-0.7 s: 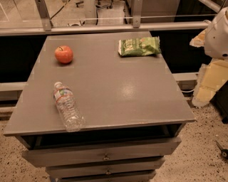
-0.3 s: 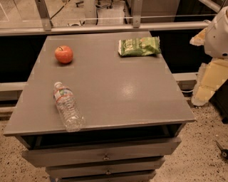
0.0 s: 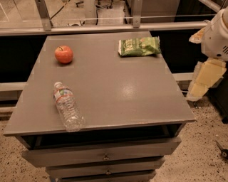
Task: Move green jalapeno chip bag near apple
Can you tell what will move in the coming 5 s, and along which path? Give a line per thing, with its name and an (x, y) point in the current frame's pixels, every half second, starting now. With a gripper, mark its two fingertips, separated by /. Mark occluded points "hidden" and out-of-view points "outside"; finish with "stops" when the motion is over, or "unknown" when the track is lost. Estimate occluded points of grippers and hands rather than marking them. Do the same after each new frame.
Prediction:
green jalapeno chip bag: (139, 47) (139, 47) (139, 47) (139, 47) (139, 46) (139, 45) (140, 41) (142, 36) (133, 36) (119, 36) (101, 38)
robot gripper: (191, 98)/(190, 40) (175, 79)/(186, 32) (159, 64)/(177, 27) (150, 58)/(169, 30) (146, 54)/(160, 34) (146, 50)/(151, 39) (147, 41)/(149, 34) (148, 34)/(150, 28) (140, 34)/(141, 28) (125, 34)/(127, 29) (107, 37)/(110, 31)

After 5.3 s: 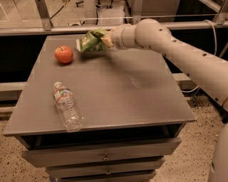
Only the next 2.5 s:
green jalapeno chip bag: (94, 41) (91, 44) stops
robot gripper: (101, 39)/(104, 33) (98, 43)/(101, 36) (97, 44)/(100, 37) (94, 52)/(110, 32) (105, 49)/(127, 25) (117, 43)/(140, 19)

